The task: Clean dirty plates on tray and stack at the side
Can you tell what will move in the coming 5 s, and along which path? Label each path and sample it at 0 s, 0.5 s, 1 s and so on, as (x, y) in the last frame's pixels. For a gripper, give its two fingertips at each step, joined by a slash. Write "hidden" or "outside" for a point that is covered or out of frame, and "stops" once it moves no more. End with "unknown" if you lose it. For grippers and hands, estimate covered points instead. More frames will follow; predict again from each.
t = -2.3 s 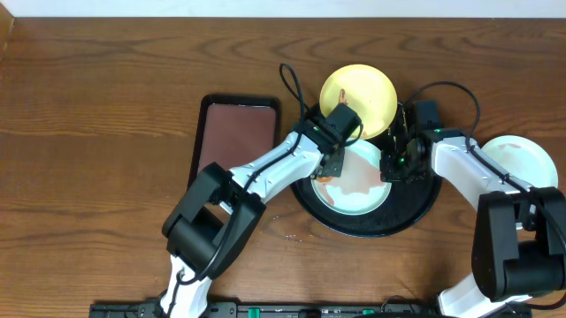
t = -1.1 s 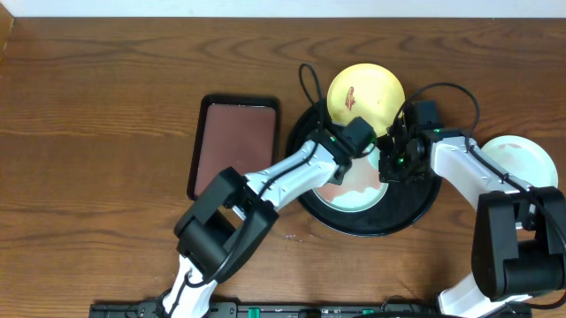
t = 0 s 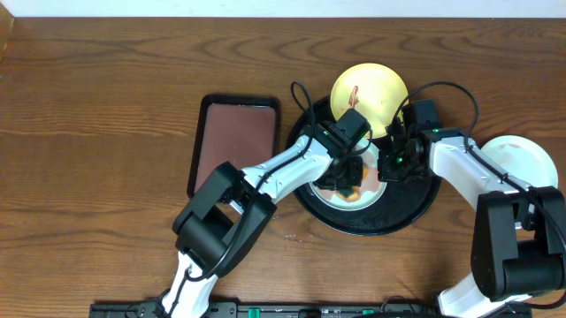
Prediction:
pale green plate: (348, 173) (347, 172) (346, 171) (346, 172) (346, 173) (320, 135) (252, 117) (247, 104) (250, 94) (255, 92) (254, 96)
green and orange sponge: (353, 184) hidden hidden hidden (245, 164) stops
robot's left gripper: (348, 184)/(350, 184) (310, 158)/(312, 158) (296, 112)/(298, 112) (239, 137)/(241, 136) (221, 156)/(245, 152) (178, 141)/(216, 129) stops
robot's right gripper: (385, 175)/(385, 175) (384, 177)/(384, 177) (385, 176)/(385, 176) (385, 173)/(385, 173) (384, 171)/(384, 171) (358, 119)/(358, 119) (288, 97)/(288, 97) (275, 81)/(275, 81) (276, 72)/(276, 72) stops

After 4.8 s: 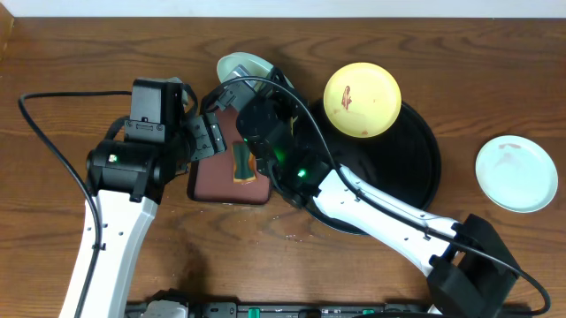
pale green plate: (255, 92) (254, 100) (256, 100) (299, 101) (398, 106) (498, 110) (520, 170) (517, 176) stops
yellow plate: (362, 100) (362, 100) (362, 100) (362, 100) (362, 100) (362, 100) (362, 100) (362, 100) (362, 100) (362, 106) (365, 135)
robot's right gripper: (277, 71)/(277, 71) (275, 83)/(275, 83) (280, 82)/(280, 82) (297, 84)/(297, 84) (387, 84)/(387, 84) (546, 143)/(546, 143) (557, 207)/(559, 213) (503, 122)/(520, 136) (399, 107)/(421, 108) (399, 115)/(401, 116) (406, 146)/(406, 146)

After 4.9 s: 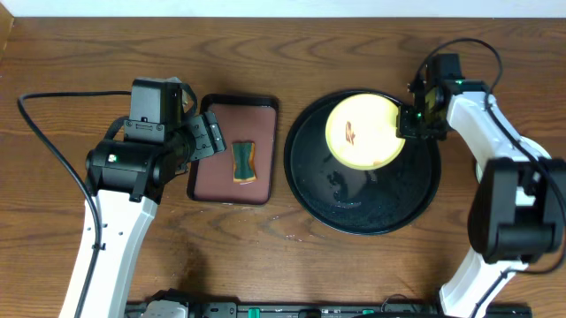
yellow plate: (365, 132) (362, 147) (360, 160) stops
green and orange sponge: (244, 162) (244, 162) (244, 162) (244, 162) (244, 163) (244, 164) (243, 164) (244, 163) (248, 153) (254, 136) (260, 120)
robot's left gripper: (175, 141)/(214, 129) (175, 141)/(215, 129) (175, 141)/(215, 129) (181, 142)/(218, 129) (224, 155)/(252, 150) (242, 153)/(244, 152) (226, 162)/(247, 159) (242, 175)/(244, 175) (232, 153)/(254, 152) (242, 160)/(244, 160) (261, 114)/(263, 114)
robot's right gripper: (404, 135)/(404, 135) (390, 163)/(408, 169) (391, 153)/(401, 153) (394, 157)/(394, 157) stops

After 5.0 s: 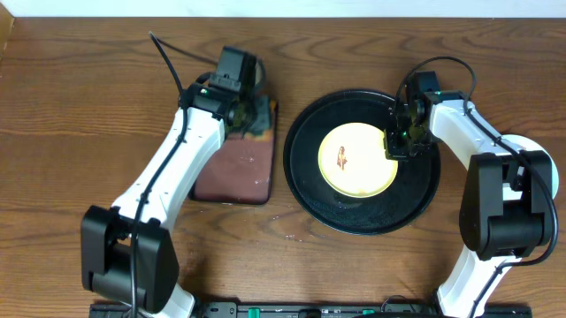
yellow plate: (358, 160) (357, 159) (355, 159) (354, 159) (353, 159) (350, 160) (347, 161) (349, 162) (349, 163) (348, 161) (344, 158)
green and orange sponge: (260, 120) (331, 133) (351, 161) (353, 157) (357, 149) (341, 149) (329, 152) (351, 164) (348, 186) (331, 159) hidden
robot's left gripper: (261, 114)/(263, 114) (338, 126)/(340, 126) (350, 159)/(352, 159) (320, 147)/(322, 148) (359, 142)/(360, 141) (347, 148)/(349, 147) (316, 149)/(318, 149) (356, 163)/(358, 163) (343, 189)/(345, 189) (310, 155)/(312, 155) (286, 127)/(288, 127)
robot's right gripper: (394, 157)/(394, 157) (391, 157)/(391, 157) (391, 159)/(391, 159) (390, 161)/(390, 161) (390, 161)/(390, 161) (390, 161)/(390, 161) (385, 161)/(385, 161) stops

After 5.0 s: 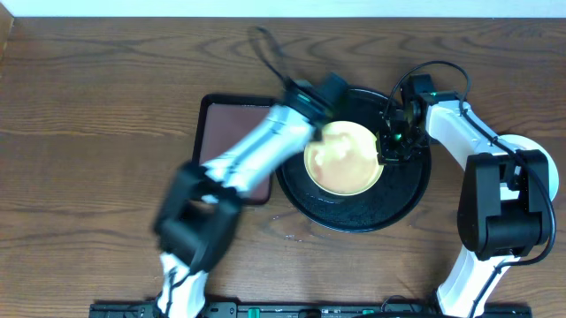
yellow plate: (344, 158) (345, 160) (346, 160) (341, 145) (292, 112) (248, 104) (251, 95) (253, 91) stops
green and orange sponge: hidden (237, 140) (233, 152) (230, 162) stops
robot's left gripper: (286, 127)/(288, 127) (228, 137)/(230, 137) (209, 144)/(237, 139) (180, 131)/(221, 121) stops
robot's right gripper: (383, 163)/(383, 163) (384, 163)/(384, 163) (382, 159)/(388, 159) (382, 141)/(382, 141) (306, 87)/(306, 87) (280, 83)/(280, 83) (283, 74)/(283, 74) (282, 73)/(282, 73) (282, 72)/(282, 72) (285, 70)/(285, 70) (284, 75)/(284, 75)

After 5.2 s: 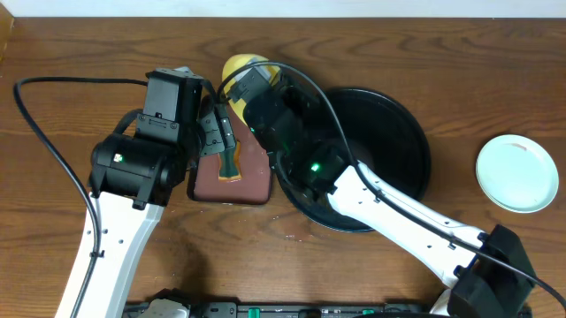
yellow plate: (257, 93) (256, 92) (262, 91) (271, 97) (318, 97) (432, 72) (498, 140) (519, 173) stops
robot's right gripper: (283, 75)/(283, 75) (279, 73)/(279, 73) (279, 68)/(279, 68) (280, 65)/(280, 65) (319, 85)/(319, 85) (487, 92)/(487, 92) outside (556, 170)/outside (468, 111)/(490, 122) (398, 135)/(423, 136) (372, 121)/(412, 120)

